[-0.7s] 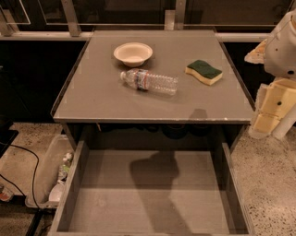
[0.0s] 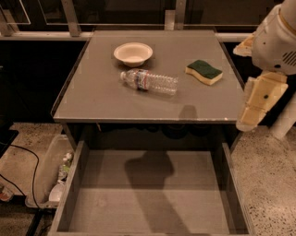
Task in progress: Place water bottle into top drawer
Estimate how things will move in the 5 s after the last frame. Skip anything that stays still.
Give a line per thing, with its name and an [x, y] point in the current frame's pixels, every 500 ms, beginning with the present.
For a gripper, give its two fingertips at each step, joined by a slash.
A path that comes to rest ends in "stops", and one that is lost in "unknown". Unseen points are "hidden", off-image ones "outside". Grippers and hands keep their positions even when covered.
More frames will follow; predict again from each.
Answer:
robot gripper: [244, 128]/[234, 51] [225, 118]/[220, 47] [206, 109]/[205, 42] [190, 101]/[192, 40] [179, 98]/[182, 43] [170, 96]/[175, 47] [164, 94]/[172, 51] [160, 98]/[169, 57] [158, 95]/[165, 66] [159, 90]/[163, 72] [159, 89]/[163, 72]

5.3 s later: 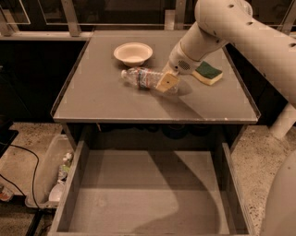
clear plastic water bottle: [151, 80] [157, 86] [165, 91] [179, 107] [192, 132] [185, 139] [176, 148] [166, 156] [161, 159] [159, 162] [158, 163]
robot gripper: [160, 89]/[163, 72] [166, 96]/[170, 78] [175, 103]/[179, 83] [189, 121]/[193, 100] [202, 148]/[208, 126] [194, 155]/[200, 134] [185, 163]/[191, 142] [175, 171]/[181, 151] [167, 173]/[175, 155] [166, 176]/[173, 158] [165, 177]/[172, 160]

